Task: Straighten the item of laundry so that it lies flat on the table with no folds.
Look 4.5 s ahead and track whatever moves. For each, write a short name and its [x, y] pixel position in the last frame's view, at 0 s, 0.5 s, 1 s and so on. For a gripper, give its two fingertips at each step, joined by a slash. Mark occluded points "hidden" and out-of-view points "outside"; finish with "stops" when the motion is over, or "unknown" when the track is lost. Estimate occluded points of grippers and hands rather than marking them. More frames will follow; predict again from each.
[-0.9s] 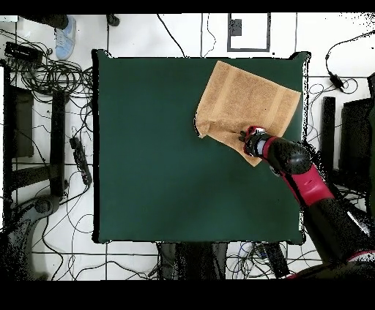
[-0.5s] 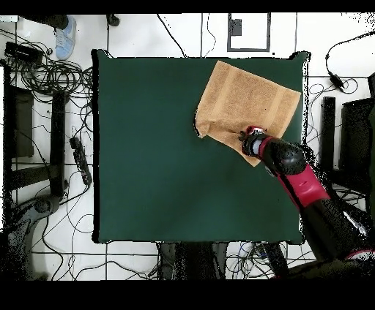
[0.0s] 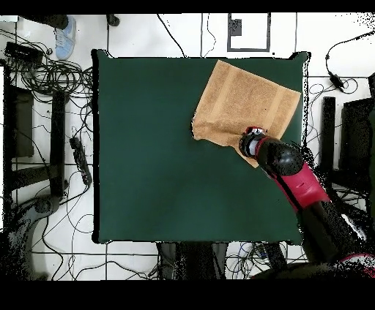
tan towel: [246, 111] [251, 125] [264, 141] [268, 149] stops
gripper: [243, 137]/[243, 137] [255, 151]/[255, 151] [280, 165]/[280, 165] [291, 171]/[291, 171] [295, 167]/[292, 177] [298, 161]/[295, 171] [288, 148]/[286, 159] [276, 130]/[272, 141] [264, 114]/[260, 125] [258, 105]/[254, 116]

